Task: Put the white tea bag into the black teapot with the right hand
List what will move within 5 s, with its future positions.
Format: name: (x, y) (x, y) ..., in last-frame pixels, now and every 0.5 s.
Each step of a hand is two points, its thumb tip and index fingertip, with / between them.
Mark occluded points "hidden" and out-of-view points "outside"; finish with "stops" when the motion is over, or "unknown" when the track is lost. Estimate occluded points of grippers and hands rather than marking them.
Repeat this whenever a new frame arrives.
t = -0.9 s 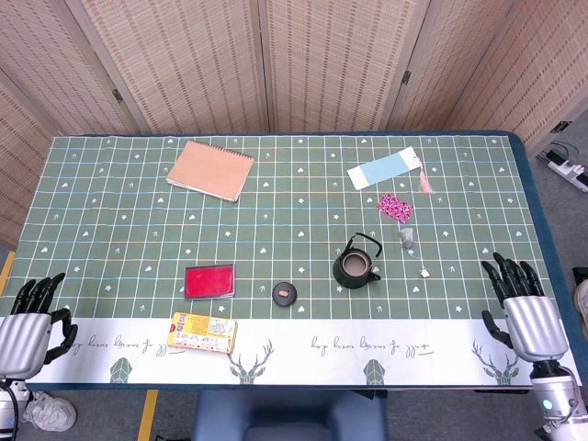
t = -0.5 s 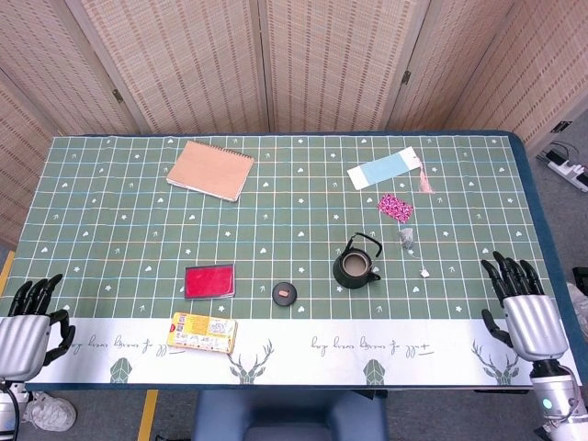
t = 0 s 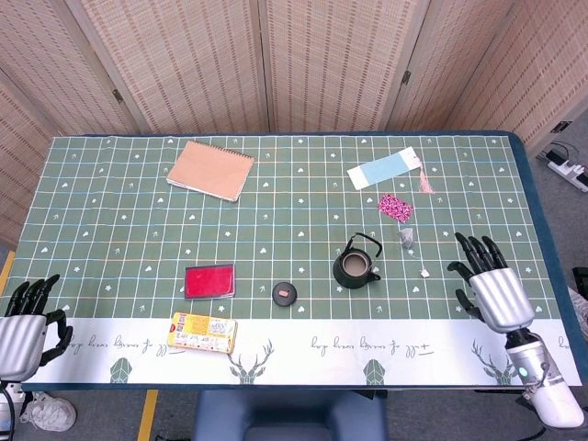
right robot hand: (458, 290)/(448, 268) (452, 283)/(444, 263) (444, 284)/(438, 266) (438, 284)/(433, 270) (431, 283)/(427, 270) (426, 281)/(423, 270) (425, 278)/(423, 270) (425, 277)/(424, 271) (427, 277)/(427, 273) (428, 275)/(429, 270) (406, 264)/(408, 258)

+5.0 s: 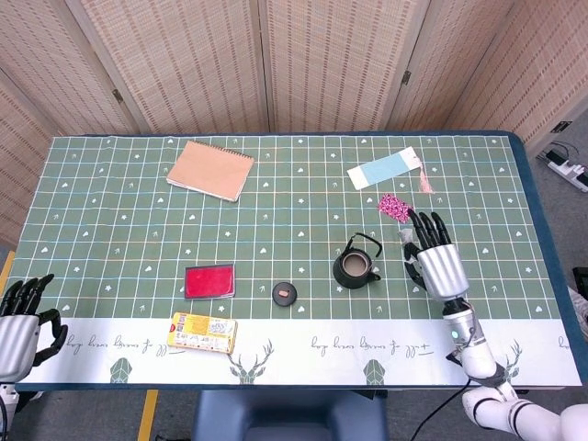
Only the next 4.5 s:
white tea bag: (406, 237) (369, 289) (363, 269) (358, 265) stops
left robot hand: (65, 325)/(57, 323) (61, 325)/(52, 322) (55, 324)/(47, 322) (53, 325)/(45, 322) (49, 324)/(40, 322) (45, 325)/(36, 324) (46, 325)/(36, 324) (46, 325)/(37, 324) (48, 326)/(39, 325) (66, 330)/(57, 328)
right robot hand: (406, 264)/(408, 258) (392, 252)/(394, 246) (379, 243)/(381, 237) (371, 239)/(372, 234) (365, 236)/(365, 230) (367, 252)/(365, 246) (373, 275)/(368, 270) (382, 290)/(365, 260) (413, 297)/(396, 256) (490, 306)/(491, 256)

